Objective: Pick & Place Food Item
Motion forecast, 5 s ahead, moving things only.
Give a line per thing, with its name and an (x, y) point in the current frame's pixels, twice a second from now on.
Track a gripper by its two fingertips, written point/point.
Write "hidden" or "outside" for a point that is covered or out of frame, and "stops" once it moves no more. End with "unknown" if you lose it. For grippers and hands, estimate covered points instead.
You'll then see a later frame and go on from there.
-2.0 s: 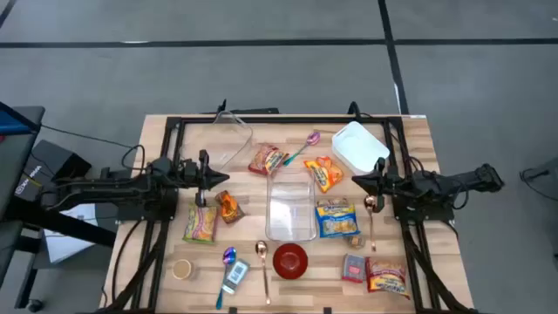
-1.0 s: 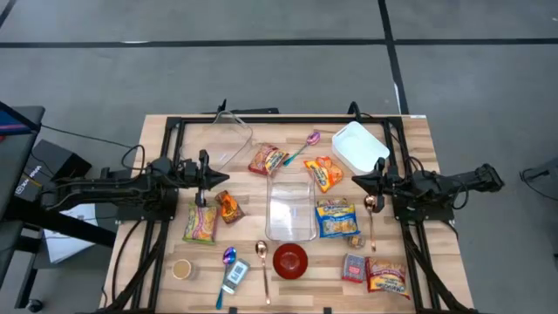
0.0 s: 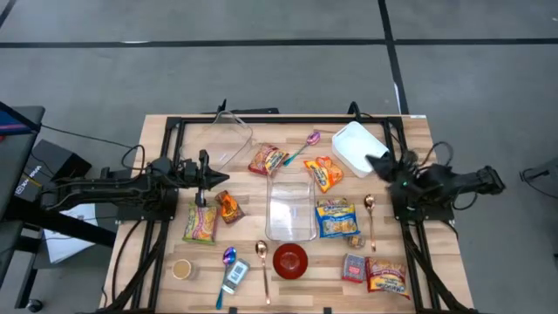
robot's left gripper: (229, 177)/(229, 177) (229, 177)/(229, 177) (219, 169)/(219, 169) (206, 166)/(205, 166) (212, 141)/(211, 163) (218, 179)/(211, 201) (228, 200)/(223, 220) stops
robot's right gripper: (367, 155)/(367, 155) (377, 154)/(377, 154) (381, 178)/(381, 178) (379, 181)/(378, 181) (363, 173)/(362, 165) (339, 210)/(339, 199) (340, 231)/(341, 222) (342, 230)/(343, 219) (340, 232)/(342, 219) (340, 225)/(340, 221) (341, 226)/(341, 226)

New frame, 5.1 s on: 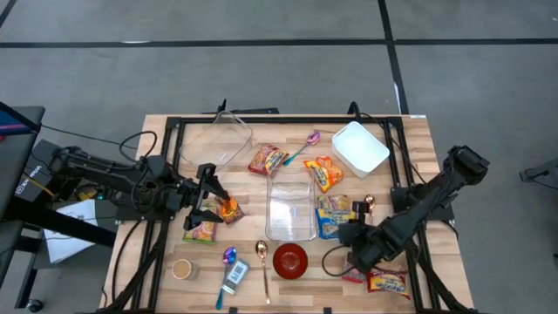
blue snack bag: (337, 223) (325, 218) (313, 215) (305, 220) (303, 215) (301, 215) (301, 214) (295, 204) (265, 175) (238, 147) (233, 129)
robot's left gripper: (230, 201)/(224, 221) (240, 200)/(233, 221) (262, 202)/(258, 220) (289, 205)/(285, 221) (291, 210)/(288, 225) (292, 211)/(289, 223) (292, 214)/(292, 215) (292, 202)/(292, 202) (258, 163)/(258, 163) (231, 131)/(231, 131) (230, 119)/(230, 119)
robot's right gripper: (342, 226)/(342, 226) (336, 221)/(336, 221) (319, 220)/(319, 220) (314, 221)/(314, 221) (310, 217)/(310, 217) (308, 218)/(308, 218) (308, 219)/(308, 219) (315, 227)/(317, 217) (330, 235)/(334, 217) stops

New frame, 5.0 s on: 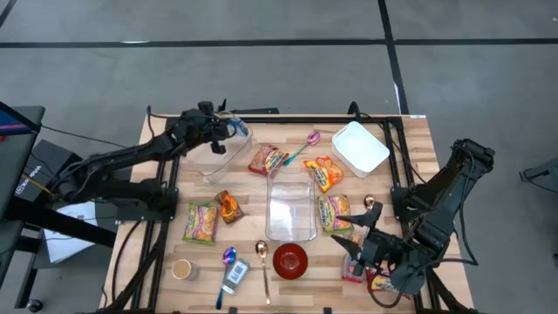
blue snack bag: (233, 129) (230, 130) (228, 134) (225, 138) (223, 139) (228, 136) (226, 138) (225, 141) (224, 144) (220, 147) (220, 147)
robot's left gripper: (230, 119)/(230, 119) (225, 120)/(225, 120) (226, 126)/(226, 126) (220, 131)/(220, 131) (223, 138)/(223, 138) (228, 131)/(228, 131) (219, 138)/(220, 147) (228, 129)/(231, 134) (230, 139)/(230, 139) (223, 138)/(223, 138) (221, 143)/(221, 143)

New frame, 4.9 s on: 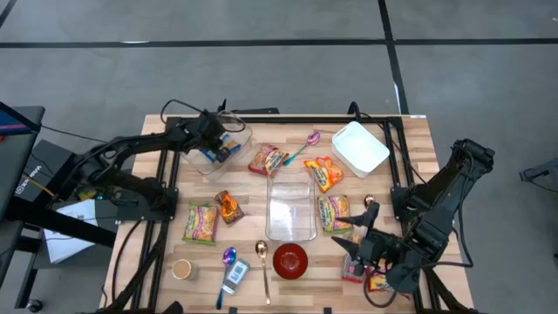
robot's left gripper: (221, 143)/(221, 143) (220, 145)/(220, 145) (228, 142)/(228, 142) (222, 136)/(222, 136) (225, 138)/(225, 138) (231, 150)/(231, 150) (235, 152)/(235, 152) (227, 134)/(228, 134) (226, 173)/(225, 179) (230, 195)/(223, 213) (225, 189)/(222, 211)
robot's right gripper: (331, 236)/(335, 218) (331, 235)/(335, 218) (331, 235)/(335, 218) (331, 235)/(335, 218) (331, 235)/(335, 218) (332, 236)/(335, 219) (332, 236)/(335, 219) (332, 236)/(335, 219) (333, 237)/(337, 220) (336, 236)/(340, 218) (340, 243)/(342, 224)

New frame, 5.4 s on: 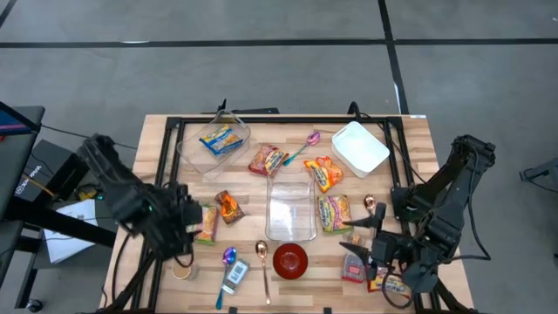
jar with tan lid: (185, 270) (185, 270) (185, 270) (185, 270) (185, 270) (185, 270) hidden hidden hidden (221, 244) (253, 213)
robot's left gripper: (201, 212)/(202, 231) (178, 237)/(181, 255) (180, 256)/(180, 276) (179, 258)/(180, 283) (177, 256)/(179, 282) (179, 256)/(181, 281) (183, 256)/(185, 278) (183, 258)/(185, 276) (190, 251)/(193, 269) (217, 233)/(217, 250) (249, 201)/(247, 219)
robot's right gripper: (340, 242)/(342, 223) (342, 240)/(344, 221) (346, 240)/(348, 221) (353, 248)/(354, 228) stops

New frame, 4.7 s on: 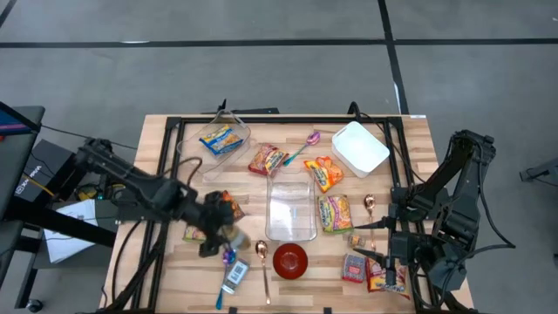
jar with tan lid: (235, 236) (265, 198) (285, 178) (287, 177) (284, 181) (283, 183) stops
robot's left gripper: (231, 222)/(230, 240) (261, 184)/(259, 202) (285, 164)/(283, 182) (285, 166)/(284, 182) (280, 172)/(279, 187) (281, 173)/(280, 189) (281, 174)/(280, 190) (279, 176)/(278, 192) (280, 171)/(279, 189) (272, 169)/(269, 191) (239, 197)/(237, 217)

